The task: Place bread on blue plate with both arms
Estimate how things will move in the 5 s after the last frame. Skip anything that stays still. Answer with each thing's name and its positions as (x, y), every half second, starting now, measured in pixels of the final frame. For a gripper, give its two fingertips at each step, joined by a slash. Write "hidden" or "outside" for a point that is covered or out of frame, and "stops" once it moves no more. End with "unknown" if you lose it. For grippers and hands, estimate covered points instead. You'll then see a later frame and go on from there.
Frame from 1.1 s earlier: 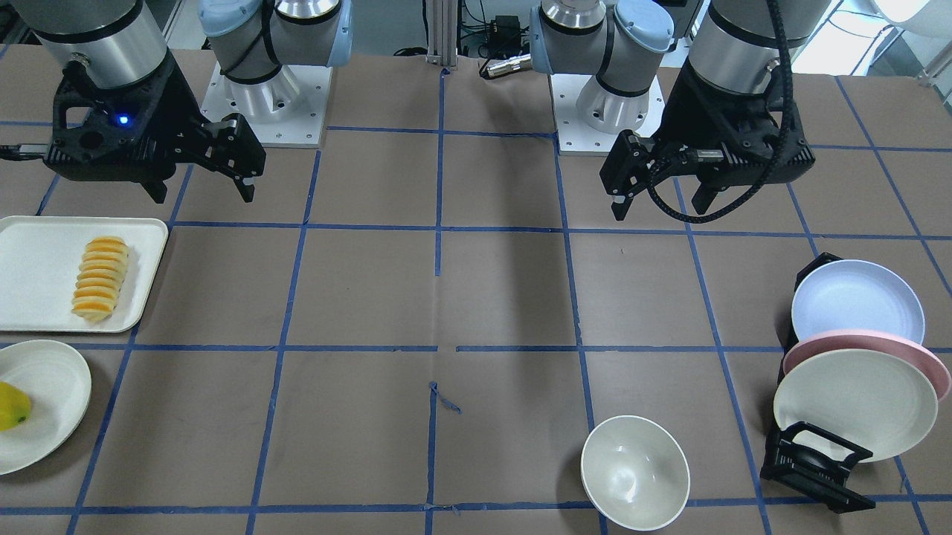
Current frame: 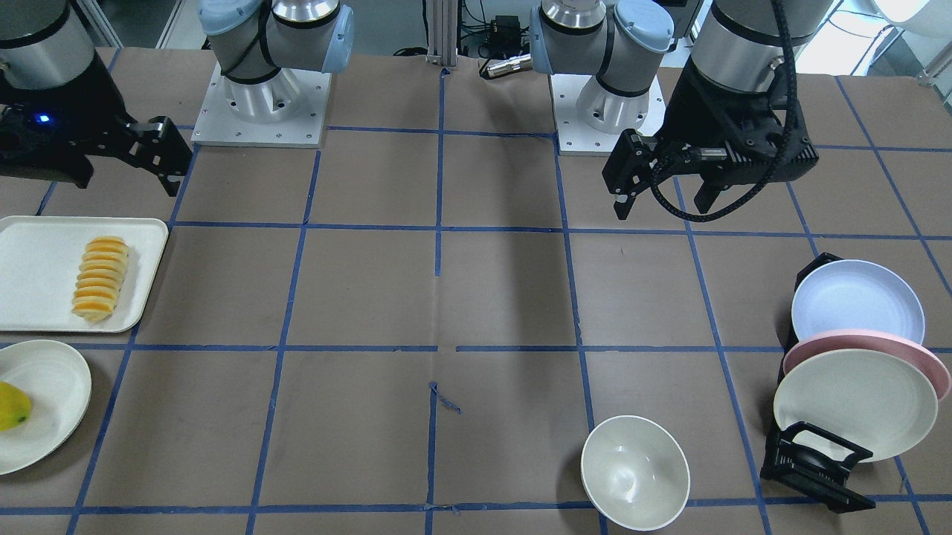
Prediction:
ridged yellow bread: (100, 278) (100, 278) (100, 278) (100, 278) (100, 278) (90, 272) (78, 265) (75, 256) (90, 245) (99, 242) (127, 249)
blue plate: (857, 305) (857, 305) (857, 305) (857, 305) (857, 305) (861, 304) (866, 302) (879, 282) (887, 234) (818, 230) (720, 249)
robot's left gripper: (695, 209)/(622, 214) (759, 207)/(690, 220) (914, 187)/(868, 222) outside/(937, 258) (925, 264)/(902, 298) (908, 274)/(890, 302) (898, 288)/(898, 288) (919, 264)/(919, 264) outside (913, 158)/(913, 158) (746, 240)/(746, 240)
robot's right gripper: (172, 191)/(90, 183) (95, 196)/(20, 192) (90, 234)/(28, 235) (120, 259)/(65, 266) (122, 265)/(79, 271) (100, 272)/(94, 273) (74, 262)/(67, 262) (87, 243)/(80, 244) (99, 230)/(92, 230) (110, 228)/(103, 228) (121, 228)/(114, 229)

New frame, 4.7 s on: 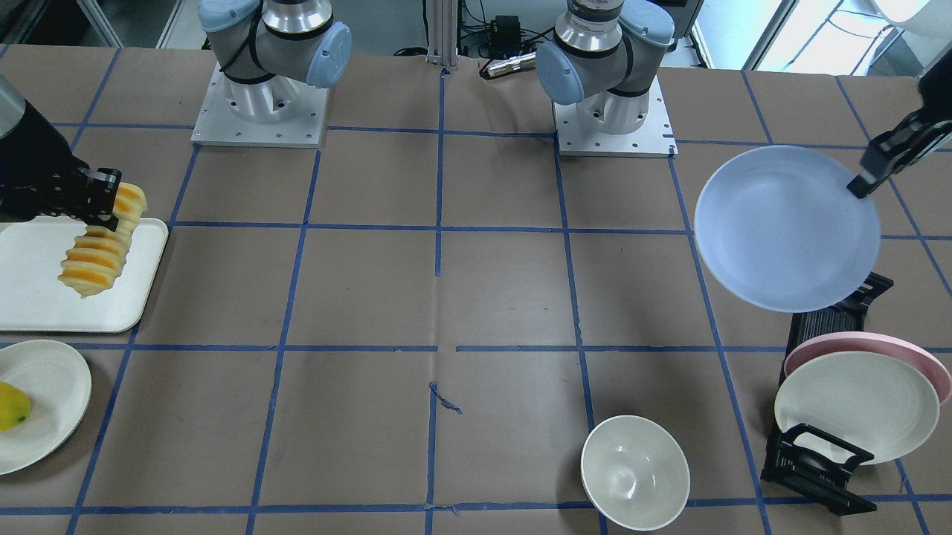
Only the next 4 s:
ridged yellow bread: (103, 241) (147, 256) (191, 271) (236, 286) (289, 308) (343, 331) (397, 354) (404, 357) (404, 357)
blue plate: (787, 229) (666, 265) (545, 301) (425, 337) (420, 342) (422, 345) stops
robot's left gripper: (853, 193)/(853, 193) (660, 271)/(660, 271) (543, 317)/(543, 317) (482, 338)/(482, 338) (495, 354)/(487, 353) (543, 354)/(487, 347) (585, 288)/(519, 284) (614, 227)/(544, 225) (625, 218)/(554, 217)
robot's right gripper: (115, 228)/(108, 228) (132, 230)/(125, 230) (193, 240)/(186, 240) (242, 267)/(236, 267) (305, 284)/(299, 284) (367, 312)/(361, 312) (409, 329)/(403, 329) (418, 330)/(404, 330) (441, 333)/(393, 332)

